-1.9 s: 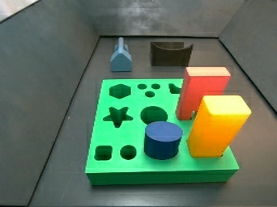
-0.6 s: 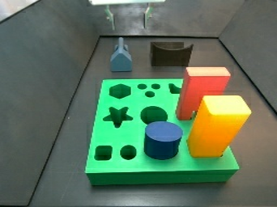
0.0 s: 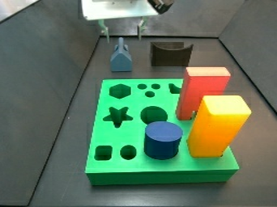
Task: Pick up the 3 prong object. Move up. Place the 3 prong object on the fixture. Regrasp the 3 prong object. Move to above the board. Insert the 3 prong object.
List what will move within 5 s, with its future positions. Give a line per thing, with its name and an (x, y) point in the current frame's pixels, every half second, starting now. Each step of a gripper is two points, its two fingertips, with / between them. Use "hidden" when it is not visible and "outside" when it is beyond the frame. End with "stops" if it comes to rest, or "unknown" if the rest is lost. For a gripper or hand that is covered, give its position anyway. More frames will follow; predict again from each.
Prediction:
blue three-prong object: (121, 56) (121, 56) (121, 56) (120, 56) (118, 57) (117, 57) (118, 57) (118, 52) (117, 40) (117, 27) (115, 12)
gripper: (139, 39)/(113, 42) (134, 47)/(107, 50) (132, 56)/(106, 59) (131, 60)/(105, 61) (131, 67)/(105, 69) (124, 68)/(113, 69) (125, 67)/(114, 68) (125, 62)/(114, 63) (125, 51)/(112, 52) (125, 38)/(112, 39) (124, 21)/(110, 22)

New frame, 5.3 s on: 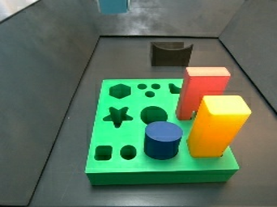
blue three-prong object: (114, 3) (125, 0) (138, 0) hidden (170, 1) (177, 3) (175, 7) (174, 13) (174, 25) (174, 38) (174, 39)
gripper: (123, 10)/(109, 12) (136, 2)/(122, 4) outside outside (178, 8)/(164, 10) (186, 9)/(172, 10) (186, 9)/(171, 9) (185, 12)/(171, 12) (181, 38)/(168, 38) (181, 45)/(169, 45) (190, 45)/(161, 45)

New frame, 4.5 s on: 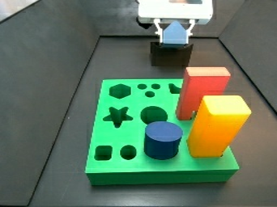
gripper: (181, 45)/(169, 45) (190, 45)/(161, 45) (195, 24)/(164, 24) (203, 2)/(169, 2) outside outside outside outside outside outside outside

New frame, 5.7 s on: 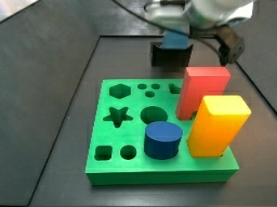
blue three-prong object: (174, 41) (173, 37) (172, 21) (171, 4) hidden hidden (149, 0) (138, 0) (132, 1) (141, 5) (145, 12)
gripper: (191, 30)/(163, 31) (181, 43)/(169, 43) (179, 24)/(166, 24) outside outside outside outside outside outside outside outside

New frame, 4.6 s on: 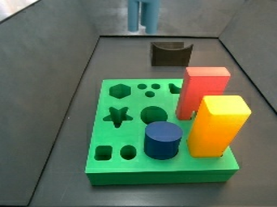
blue three-prong object: (144, 5) (145, 14) (147, 20) (149, 26) (151, 36) (150, 44) (151, 47) (151, 50) (152, 53) (151, 55) (149, 64)
gripper: outside outside outside (159, 3)/outside (160, 25)/(146, 19) (159, 39)/(146, 33) (159, 46)/(146, 39) (159, 46)/(146, 39) (160, 47)/(148, 40) (159, 49)/(147, 42) (156, 60)/(146, 53)

